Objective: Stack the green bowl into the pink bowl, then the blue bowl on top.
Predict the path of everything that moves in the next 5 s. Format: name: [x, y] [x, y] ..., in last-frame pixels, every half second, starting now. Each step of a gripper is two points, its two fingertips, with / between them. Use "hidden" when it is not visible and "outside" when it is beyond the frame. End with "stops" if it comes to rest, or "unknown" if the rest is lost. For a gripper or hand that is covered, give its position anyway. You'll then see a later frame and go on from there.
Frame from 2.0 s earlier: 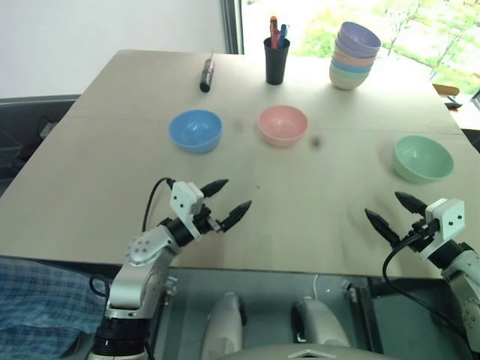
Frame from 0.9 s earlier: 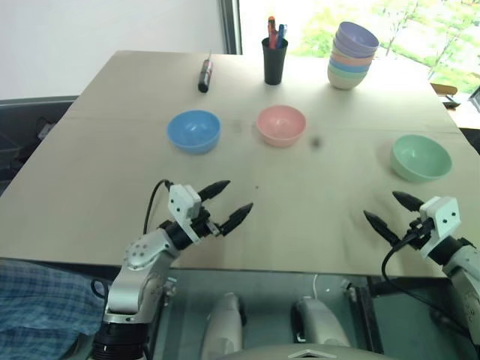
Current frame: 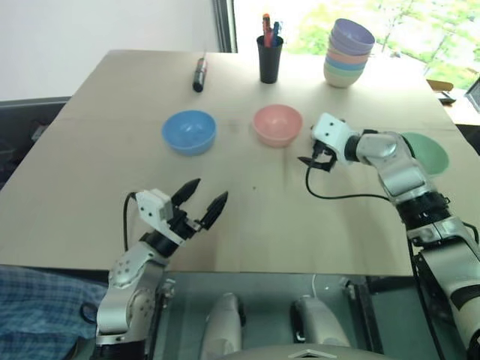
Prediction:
pink bowl: [277, 125] [273, 125] [270, 125] [283, 117] [290, 122] [302, 147] [312, 173] stops
green bowl: [419, 155] [415, 153] [412, 152] [411, 151] [411, 151] [415, 153] [417, 154] hidden [419, 155] [432, 151] [393, 137]
left gripper: [200, 178]/[228, 191] [193, 187]/[223, 199] [193, 186]/[223, 199] [196, 183]/[226, 197] [203, 179]/[233, 195] [213, 174]/[242, 191] [224, 166]/[251, 187] [239, 163]/[263, 187] [265, 160]/[284, 190] [275, 157]/[293, 188] [267, 159]/[286, 189]
right gripper: [311, 129]/[297, 157] [289, 128]/[281, 154] [281, 131]/[276, 155] [280, 134]/[277, 144] [290, 139]/[287, 146] [303, 163]/[303, 182] [308, 186]/[314, 225] [373, 154]/[359, 184] [413, 155]/[396, 184] [416, 162]/[412, 169] [381, 157]/[376, 165]

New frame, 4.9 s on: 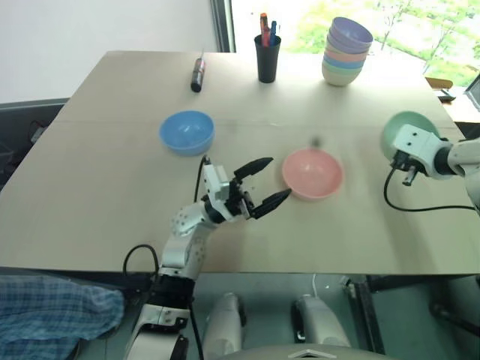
green bowl: [410, 139] [323, 130] [317, 169] [317, 170] stops
blue bowl: [189, 132] [189, 132] [189, 132] [189, 132] [189, 132] [187, 132] [186, 131] [219, 114] [307, 106] [329, 131] [323, 168]
left gripper: [273, 158]/[292, 189] [245, 162]/[264, 190] [230, 178]/[249, 204] [211, 148]/[236, 167] [197, 132]/[224, 144] [197, 137]/[214, 147] [197, 143]/[205, 150] [226, 131]/[231, 140] [298, 132]/[305, 145] [313, 155]/[317, 171] [321, 154]/[305, 184]
right gripper: [396, 157]/[391, 164] [321, 157]/[315, 166] [301, 165]/[301, 196] [335, 132]/[325, 168] [363, 114]/[347, 154] [368, 118]/[352, 158] [374, 123]/[356, 162] [378, 123]/[360, 161] [379, 121]/[361, 159] [384, 123]/[365, 160] [385, 124]/[365, 161]

